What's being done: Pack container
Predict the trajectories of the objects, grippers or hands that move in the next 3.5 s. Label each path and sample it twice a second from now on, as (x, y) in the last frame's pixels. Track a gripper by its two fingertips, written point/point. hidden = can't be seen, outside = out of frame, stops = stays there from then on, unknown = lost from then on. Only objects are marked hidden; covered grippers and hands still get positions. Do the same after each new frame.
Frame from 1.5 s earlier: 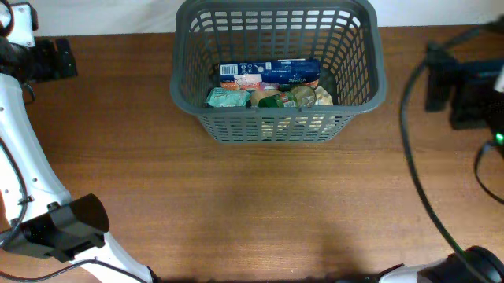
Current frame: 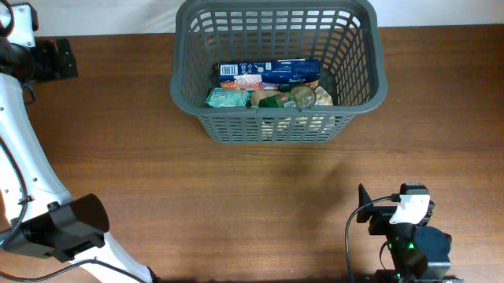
robot's left gripper: (27, 71)/(74, 61) (27, 71)/(74, 61) (68, 101)/(119, 99) (105, 132)/(162, 142) (127, 160)/(176, 168) (141, 171)/(184, 179) stops

